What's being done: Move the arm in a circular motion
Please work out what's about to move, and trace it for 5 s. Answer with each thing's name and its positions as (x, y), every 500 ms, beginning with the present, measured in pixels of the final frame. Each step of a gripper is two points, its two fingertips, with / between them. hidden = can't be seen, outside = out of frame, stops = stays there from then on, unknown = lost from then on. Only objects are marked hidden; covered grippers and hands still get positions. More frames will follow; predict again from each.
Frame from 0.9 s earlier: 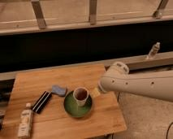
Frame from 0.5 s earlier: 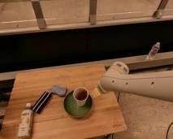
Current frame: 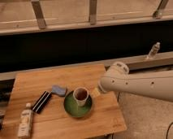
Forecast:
robot's right gripper: (93, 95)/(108, 83) (93, 95)/(108, 83) (93, 95)/(108, 83) (94, 88)/(109, 76) (83, 77)/(96, 64) (66, 76)/(76, 61) (55, 92)/(65, 74) (66, 106)/(78, 87) (89, 105)/(103, 88) (100, 95)/(113, 80) (89, 85)/(100, 69)

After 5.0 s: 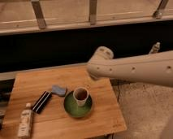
robot's right gripper: (89, 85)/(100, 69) (73, 79)/(82, 63) (51, 83)/(58, 65) (41, 96)/(48, 76) (56, 104)/(66, 85) (82, 103)/(95, 87) (96, 87)/(111, 74) (88, 77)/(101, 64) (72, 84)/(82, 67) (69, 105)/(78, 85) (81, 110)/(93, 91)

